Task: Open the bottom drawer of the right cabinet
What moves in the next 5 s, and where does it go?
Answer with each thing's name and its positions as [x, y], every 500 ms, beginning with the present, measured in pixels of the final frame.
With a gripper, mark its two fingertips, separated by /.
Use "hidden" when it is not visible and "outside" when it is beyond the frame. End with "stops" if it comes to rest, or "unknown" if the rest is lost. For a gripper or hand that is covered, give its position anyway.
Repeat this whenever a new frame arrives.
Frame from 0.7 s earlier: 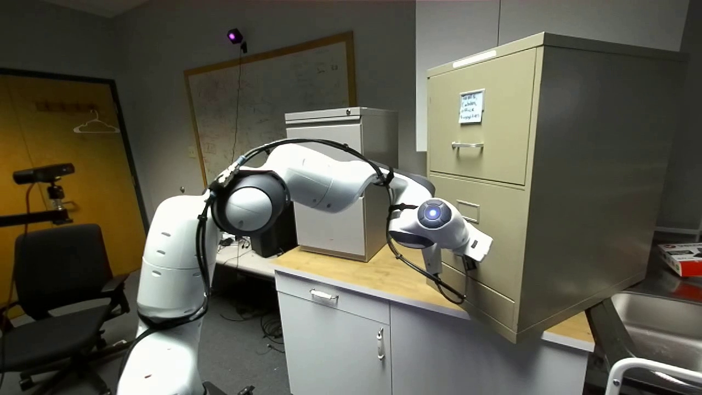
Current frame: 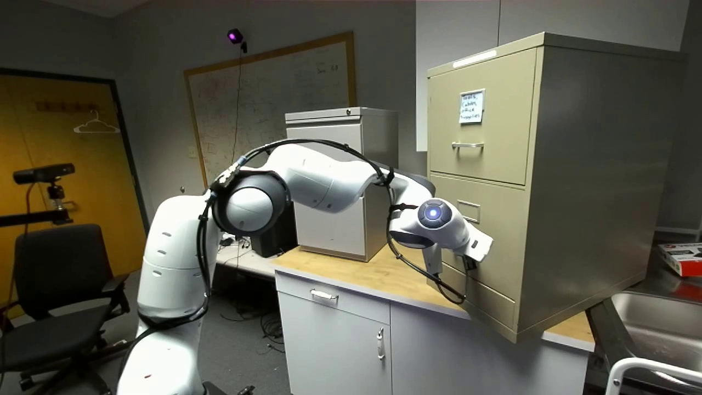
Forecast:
beige metal file drawer: [474, 236] [471, 237] [469, 239] [460, 243] [452, 248] [441, 254] [431, 258] stops
gripper: [474, 257]/[472, 252] [473, 258]/[471, 253] [462, 261]/[460, 256] [443, 267]/[442, 262] [419, 274]/[418, 268] [395, 280]/[394, 274] [373, 284]/[373, 278] [360, 285]/[361, 280] [352, 299]/[354, 277] [364, 309]/[365, 276] [368, 308]/[371, 276]

